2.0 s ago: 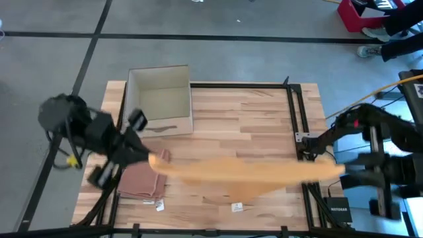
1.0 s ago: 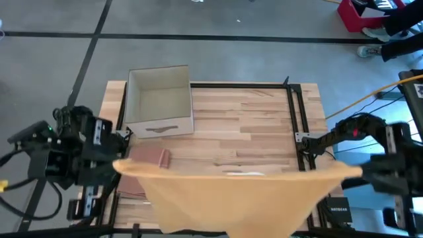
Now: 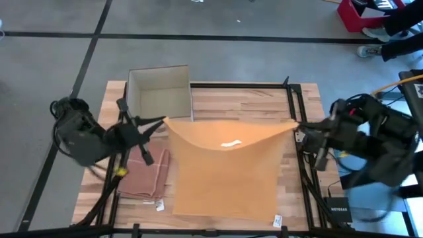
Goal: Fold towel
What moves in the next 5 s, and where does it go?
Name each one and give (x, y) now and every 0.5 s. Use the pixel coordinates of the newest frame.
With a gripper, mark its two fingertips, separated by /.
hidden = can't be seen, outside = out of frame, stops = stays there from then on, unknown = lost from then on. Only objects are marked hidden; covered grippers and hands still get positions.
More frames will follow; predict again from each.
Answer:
orange towel: (227, 168) (224, 172) (222, 176) (222, 177) (222, 177) (222, 177) (223, 179) (222, 184) stops
robot's left gripper: (167, 118)/(167, 118) (162, 116)/(163, 117) (173, 161)/(173, 161) (174, 174)/(174, 174) (175, 163)/(175, 164) (172, 181)/(172, 181) (171, 198)/(171, 198) (164, 213)/(164, 213) (163, 214)/(163, 214) (160, 217)/(160, 222) (178, 211)/(178, 218)
robot's right gripper: (295, 123)/(295, 123) (274, 134)/(274, 134) (271, 161)/(271, 161) (271, 164)/(271, 164) (270, 123)/(270, 123) (274, 175)/(274, 175) (275, 201)/(275, 201) (275, 212)/(275, 212) (275, 212)/(275, 212) (280, 220)/(280, 215) (275, 225)/(275, 218)

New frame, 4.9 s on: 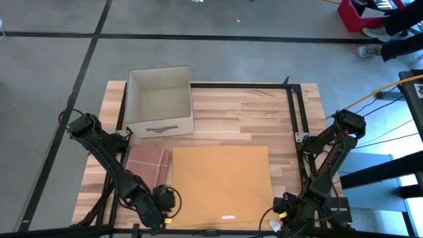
orange towel: (221, 186) (217, 186) (213, 186) (212, 186) stops
robot's left gripper: (169, 214)/(169, 221) (180, 202)/(180, 209) (158, 190)/(159, 197) (214, 192)/(214, 199) (225, 200)/(225, 206) (221, 201)/(221, 207) (223, 202)/(223, 208) (232, 203)/(232, 210) (248, 212)/(247, 219) (242, 211)/(241, 217) (243, 211)/(242, 218)
robot's right gripper: (282, 229)/(282, 221) (255, 206)/(255, 199) (260, 197)/(260, 189) (253, 183)/(254, 176) (250, 165)/(252, 158) (251, 155)/(254, 149) (252, 173)/(254, 166) (251, 186)/(251, 179) (250, 172)/(251, 165) (251, 162)/(254, 156) (250, 159)/(253, 154)

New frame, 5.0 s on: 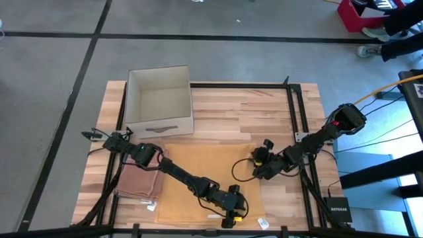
robot's left gripper: (243, 211)/(242, 218) (232, 201)/(232, 208) (197, 186)/(197, 192) (184, 178)/(184, 182) (184, 186)/(186, 194) (185, 197)/(186, 207) (182, 200)/(183, 210) (182, 200)/(183, 209) (182, 200)/(183, 210) (162, 221)/(163, 231) (158, 215)/(160, 225)
robot's right gripper: (250, 159)/(253, 154) (250, 173)/(251, 166) (249, 173)/(250, 166) (248, 174)/(249, 167) (247, 174)/(248, 167) (253, 227)/(249, 219) (257, 225)/(254, 218) (255, 225)/(253, 218) (255, 220)/(255, 219) stops

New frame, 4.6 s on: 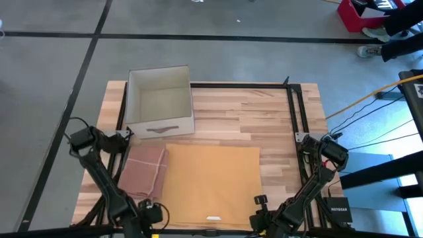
robot's left gripper: (158, 223)/(159, 234) (158, 215)/(160, 224) (156, 216)/(160, 224) (157, 215)/(162, 223) (158, 216)/(163, 224) (159, 218)/(161, 223) (161, 220)/(161, 220) (155, 223)/(155, 223) (146, 225)/(146, 226) (148, 224)/(148, 225) (142, 225)/(145, 231)
robot's right gripper: (254, 218)/(254, 218) (254, 218)/(254, 217) (254, 218)/(254, 217) (254, 218)/(254, 217) (254, 218)/(254, 217) (254, 218)/(254, 217) (254, 218)/(254, 217) (255, 220)/(254, 220) (254, 233)/(254, 233) (254, 232)/(254, 231) outside/(256, 231)

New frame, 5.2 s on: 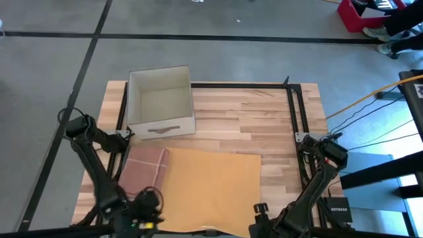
orange towel: (210, 192) (212, 190) (221, 187) stops
robot's left gripper: (160, 216)/(162, 223) (186, 177)/(189, 183) (191, 165)/(194, 170) (196, 176)/(197, 183) (202, 180)/(202, 187) (202, 170)/(202, 181) (182, 180)/(182, 192) (182, 178)/(183, 189) (181, 175)/(182, 187) stops
robot's right gripper: (258, 237)/(256, 227) (247, 197)/(247, 191) (264, 184)/(264, 178) (261, 187)/(261, 177) (262, 185)/(262, 171) (262, 185)/(262, 171) (263, 183)/(262, 170) (262, 183)/(262, 170) (266, 187)/(265, 174) stops

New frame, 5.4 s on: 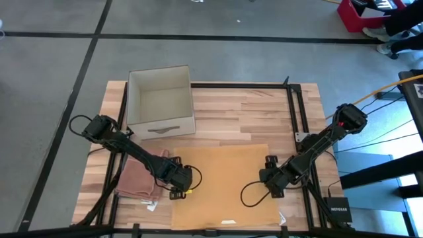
orange towel: (224, 186) (223, 185) (223, 184) (223, 173) (223, 160) (225, 180) (225, 191) (222, 183) (220, 179) stops
robot's left gripper: (181, 175)/(181, 186) (179, 178)/(179, 181) (179, 179)/(179, 179) (177, 164)/(177, 164) (175, 148)/(175, 149) (177, 170)/(177, 171) (179, 185)/(179, 185) (177, 165)/(178, 165) (180, 158)/(182, 163) (183, 167)/(185, 173) (184, 153)/(186, 158)
robot's right gripper: (267, 184)/(265, 172) (266, 180)/(266, 175) (266, 178)/(266, 177) (267, 166)/(267, 166) (271, 150)/(271, 149) (273, 166)/(273, 166) (276, 190)/(276, 189) (269, 168)/(270, 167) (271, 175)/(273, 165) (257, 186)/(258, 176) (256, 161)/(259, 151)

